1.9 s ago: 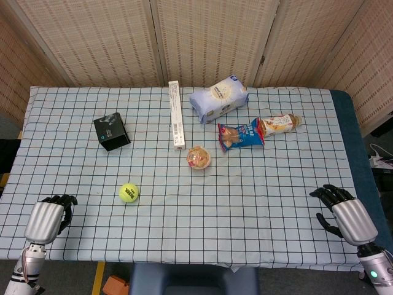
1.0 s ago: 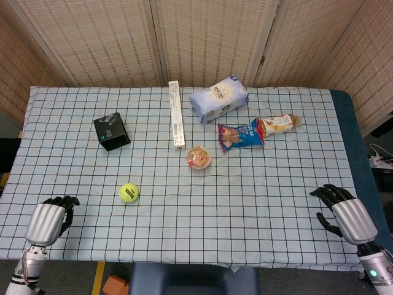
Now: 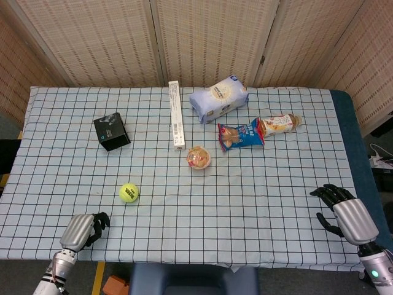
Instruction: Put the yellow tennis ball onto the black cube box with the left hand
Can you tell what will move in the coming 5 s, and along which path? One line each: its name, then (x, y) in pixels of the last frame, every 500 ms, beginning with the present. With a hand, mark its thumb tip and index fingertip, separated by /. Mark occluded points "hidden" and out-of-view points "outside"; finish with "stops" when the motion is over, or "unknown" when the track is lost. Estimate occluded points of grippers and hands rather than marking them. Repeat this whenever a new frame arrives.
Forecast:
yellow tennis ball: (129, 192) (129, 192) (129, 192) (129, 192) (129, 192) (129, 192) (129, 191) (126, 184) (125, 178) (125, 171) (122, 166)
left hand: (99, 227)/(109, 226) (111, 226)/(117, 226) (122, 219)/(130, 219) (126, 219)/(134, 217) (129, 219)/(138, 215) (131, 218)/(140, 213) (133, 214)/(141, 209) (133, 206)/(141, 202) (133, 198)/(141, 195) (132, 192)/(139, 189) (129, 185)/(136, 183)

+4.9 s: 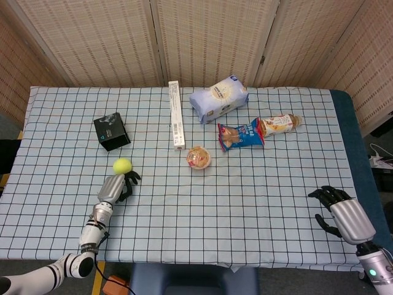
yellow tennis ball: (122, 167) (121, 162) (116, 158) (114, 154) (112, 152) (117, 148) (121, 143) (123, 137) (121, 134) (118, 132) (117, 131)
left hand: (130, 186)/(137, 184) (127, 181)/(131, 179) (120, 176)/(122, 172) (117, 172)/(121, 167) (117, 170)/(121, 165) (118, 168)/(121, 161) (123, 163)/(125, 156) (125, 157)/(126, 149) (123, 154)/(123, 147) (121, 155)/(121, 148) (120, 156)/(120, 149)

